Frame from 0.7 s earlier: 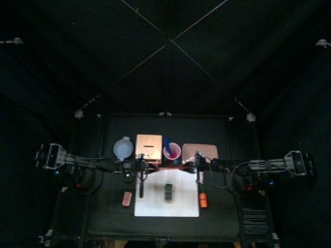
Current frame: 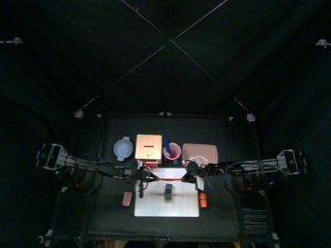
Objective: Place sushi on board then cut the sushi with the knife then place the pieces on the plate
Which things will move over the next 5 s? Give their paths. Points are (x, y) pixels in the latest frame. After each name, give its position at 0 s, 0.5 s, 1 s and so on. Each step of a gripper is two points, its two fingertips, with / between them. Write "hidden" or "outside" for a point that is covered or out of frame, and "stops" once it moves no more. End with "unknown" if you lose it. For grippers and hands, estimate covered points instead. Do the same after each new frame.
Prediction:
red plastic knife: (170, 180) (170, 183) (171, 186) (171, 187) (171, 187) (170, 187) (170, 187) (170, 189) (170, 191) stops
robot's left gripper: (157, 176)/(157, 180) (159, 179)/(159, 183) (161, 184)/(161, 188) (161, 184)/(160, 188) (162, 183)/(161, 187) (162, 183)/(161, 187) (162, 184)/(161, 188) (162, 183)/(161, 187) (161, 188)/(160, 192) stops
robot's right gripper: (184, 182)/(183, 181) (183, 183)/(183, 182) (184, 190)/(183, 189) (182, 190)/(182, 189) (182, 189)/(181, 188) (182, 190)/(181, 189) (180, 188)/(180, 187) (178, 186)/(178, 185) (179, 193)/(179, 192) (179, 192)/(178, 191) (179, 191)/(178, 190)

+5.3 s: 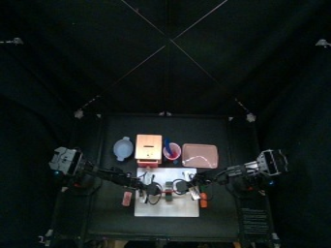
red plastic knife: (170, 192) (170, 193) (170, 193) (170, 193) (170, 194) (170, 197) (170, 198) (170, 199) (172, 193) (174, 187) (176, 183)
robot's left gripper: (163, 189)/(162, 193) (163, 189)/(162, 193) (163, 191)/(162, 195) (163, 191)/(162, 195) (163, 192)/(161, 196) (162, 196)/(161, 200) (162, 196)/(161, 200) (163, 198)/(162, 202) (164, 197)/(162, 201) (167, 184)/(165, 194) (168, 175)/(166, 189)
robot's right gripper: (178, 189)/(178, 188) (178, 190)/(178, 189) (178, 192)/(178, 191) (178, 190)/(178, 189) (179, 190)/(179, 190) (179, 194)/(179, 193) (178, 194)/(178, 193) (178, 197)/(178, 196) (178, 196)/(177, 195) (178, 186)/(177, 185) (183, 181)/(183, 180)

